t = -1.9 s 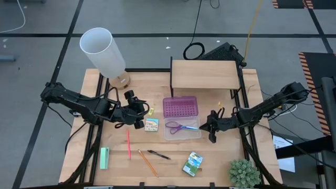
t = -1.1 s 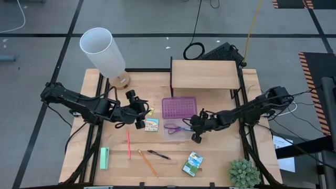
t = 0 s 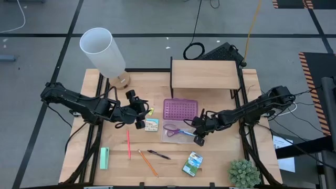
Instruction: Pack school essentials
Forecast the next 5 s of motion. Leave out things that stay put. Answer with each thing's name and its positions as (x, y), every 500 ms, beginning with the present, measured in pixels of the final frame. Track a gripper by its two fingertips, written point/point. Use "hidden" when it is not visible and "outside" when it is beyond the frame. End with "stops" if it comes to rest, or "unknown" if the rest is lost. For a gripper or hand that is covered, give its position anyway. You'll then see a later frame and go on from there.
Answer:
robot's left gripper: (148, 101)/(151, 109) (148, 101)/(151, 109) (149, 101)/(152, 109) (148, 103)/(150, 111) (149, 104)/(152, 111) (150, 104)/(154, 112) (148, 104)/(155, 111) (149, 108)/(156, 114) (150, 110)/(155, 115) stops
robot's right gripper: (193, 134)/(193, 134) (193, 134)/(193, 134) (191, 138)/(191, 138) (191, 134)/(191, 134) (193, 123)/(193, 123) stops

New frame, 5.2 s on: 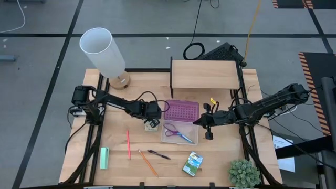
small yellow eraser: hidden hidden (165, 115) (170, 121) (173, 128) (171, 127) stops
robot's left gripper: (151, 112)/(152, 114) (156, 107)/(158, 110) (166, 114)/(167, 117) (172, 121)/(172, 124) (174, 127)/(174, 130) (171, 125)/(171, 128) (170, 122)/(170, 128) (169, 125)/(169, 129) (169, 125)/(169, 127) (165, 130)/(165, 132) (157, 148)/(157, 150)

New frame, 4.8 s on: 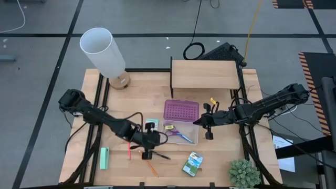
black pen: (159, 155) (159, 155) (159, 155) (159, 155) (159, 153) (162, 144) (169, 132) (171, 128) (172, 129) stops
robot's left gripper: (159, 143)/(159, 146) (157, 150)/(157, 156) (159, 154)/(159, 160) (159, 153)/(159, 156) (159, 153)/(159, 154) (161, 144)/(161, 145) (165, 128)/(165, 129) (167, 127)/(167, 128) (167, 127)/(167, 128) (167, 127)/(167, 129) (167, 124)/(167, 132)
robot's right gripper: (193, 123)/(193, 123) (193, 123)/(193, 123) (193, 123)/(193, 123) (193, 123)/(193, 123) (193, 123)/(193, 123) (191, 123)/(191, 122) (181, 129)/(181, 123) (175, 131)/(174, 125) (174, 129)/(174, 126) (175, 129)/(174, 127) (177, 130)/(177, 129)

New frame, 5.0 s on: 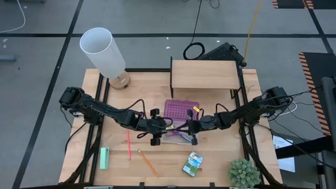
black pen: (174, 130) (179, 133) (178, 134) (178, 136) stops
robot's left gripper: (167, 124)/(167, 132) (167, 124)/(167, 131) (167, 124)/(167, 131) (167, 124)/(167, 131) (167, 124)/(167, 131) (159, 132)/(158, 139) (143, 152)/(140, 159) (146, 153)/(142, 162) (146, 152)/(142, 161) (145, 154)/(142, 159) (145, 156)/(144, 158)
robot's right gripper: (177, 130)/(177, 129) (186, 133)/(185, 131) (184, 134)/(184, 132) (183, 136)/(182, 134) (183, 138)/(182, 133) (184, 137)/(183, 132) stops

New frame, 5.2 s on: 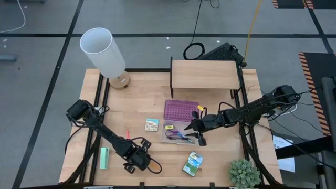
orange pencil: (148, 163) (151, 156) (157, 154) (159, 157) (160, 161) (160, 158) (159, 150) stops
robot's left gripper: (145, 156)/(145, 157) (150, 150)/(150, 151) (153, 136)/(153, 136) (153, 150)/(153, 154) (152, 160)/(152, 168) (153, 162)/(153, 169) (154, 150)/(154, 158) (156, 142)/(157, 149) (156, 146)/(156, 149) (156, 147)/(156, 148) (157, 148)/(157, 149)

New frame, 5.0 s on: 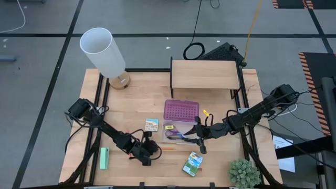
orange pencil: (159, 149) (159, 150) (162, 148) (165, 147) (168, 145) (169, 145) (169, 145) (174, 144) (184, 137) (186, 130) (182, 124)
robot's left gripper: (157, 148)/(157, 149) (157, 149)/(157, 150) (161, 150)/(161, 151) (164, 146)/(164, 147) (166, 145)/(166, 146) (167, 144)/(167, 145) (167, 144)/(167, 146) (166, 140)/(166, 147) (158, 133)/(159, 138) (156, 137)/(157, 142) (158, 138)/(158, 143)
robot's right gripper: (184, 141)/(184, 136) (184, 140)/(183, 135) (182, 147)/(181, 142) (177, 151)/(175, 142) (175, 150)/(174, 143) (175, 148)/(175, 144) (175, 146)/(175, 145) (178, 144)/(178, 143) (189, 138)/(189, 137) (193, 130)/(193, 129) (190, 127)/(190, 126)

